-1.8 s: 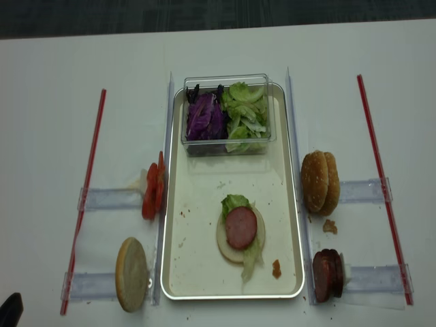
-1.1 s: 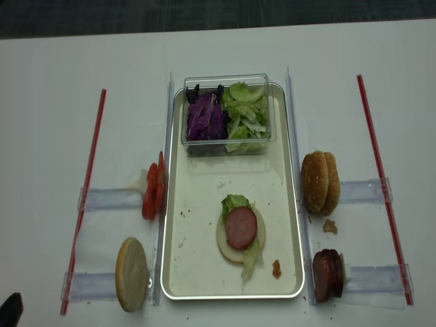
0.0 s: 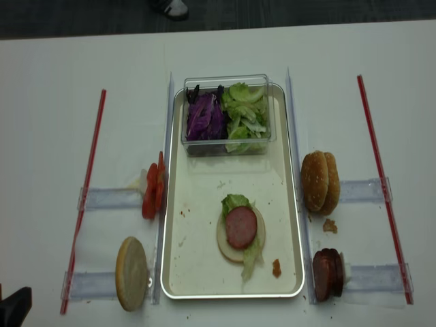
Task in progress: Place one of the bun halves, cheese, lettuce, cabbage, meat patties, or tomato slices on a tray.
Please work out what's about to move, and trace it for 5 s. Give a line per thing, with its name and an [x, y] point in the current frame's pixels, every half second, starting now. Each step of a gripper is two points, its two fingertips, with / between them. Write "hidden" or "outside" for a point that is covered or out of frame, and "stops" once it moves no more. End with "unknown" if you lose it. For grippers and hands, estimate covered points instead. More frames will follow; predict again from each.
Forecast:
black robot gripper: [0, 285]/[29, 288] [30, 229]/[55, 219] [56, 119]/[82, 116] [82, 56]/[105, 56] [113, 60]/[135, 59] [146, 75]/[166, 75] [178, 90]/[198, 90] [191, 107]/[210, 106] [193, 118]/[211, 118] [193, 124]/[211, 123] [197, 126]/[207, 125]

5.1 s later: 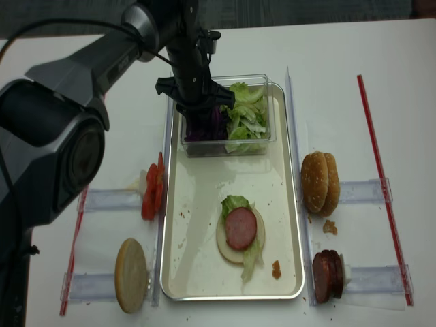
purple cabbage leaf: [202, 117] [201, 117] [200, 113] [200, 109] [204, 116] [208, 126] [214, 142] [223, 177] [233, 212] [237, 223] [237, 222]
black robot gripper: [198, 127]/[206, 126] [199, 126]/[203, 126] [199, 119]/[204, 119] [200, 109]/[205, 109] [204, 116]/[209, 117] [208, 127]/[214, 128] [214, 144]/[220, 145] [225, 178]/[230, 179] [235, 213]/[240, 214] [239, 224]/[244, 225] [239, 223]/[244, 224]

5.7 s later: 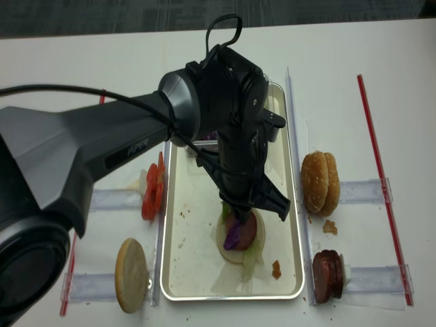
black robot gripper: [240, 222]/[245, 223] [236, 220]/[248, 225] [226, 214]/[255, 228] [229, 202]/[260, 216] [241, 160]/[274, 175] [225, 127]/[259, 138] [191, 99]/[224, 105] [130, 63]/[163, 62] [72, 39]/[107, 33] [55, 45]/[90, 39] [38, 107]/[67, 104]

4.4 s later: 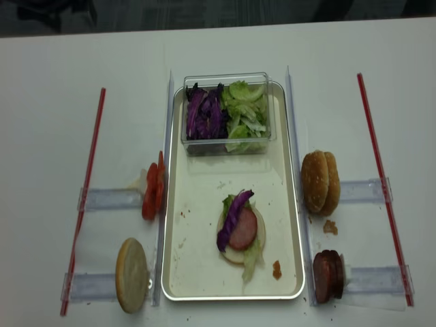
black robot gripper: [59, 32]/[94, 26] [42, 95]/[72, 91] [24, 163]/[46, 160] [4, 250]/[12, 240] [0, 317]/[21, 307] [0, 317]/[20, 316] [0, 300]/[20, 300] [0, 294]/[30, 297] stops

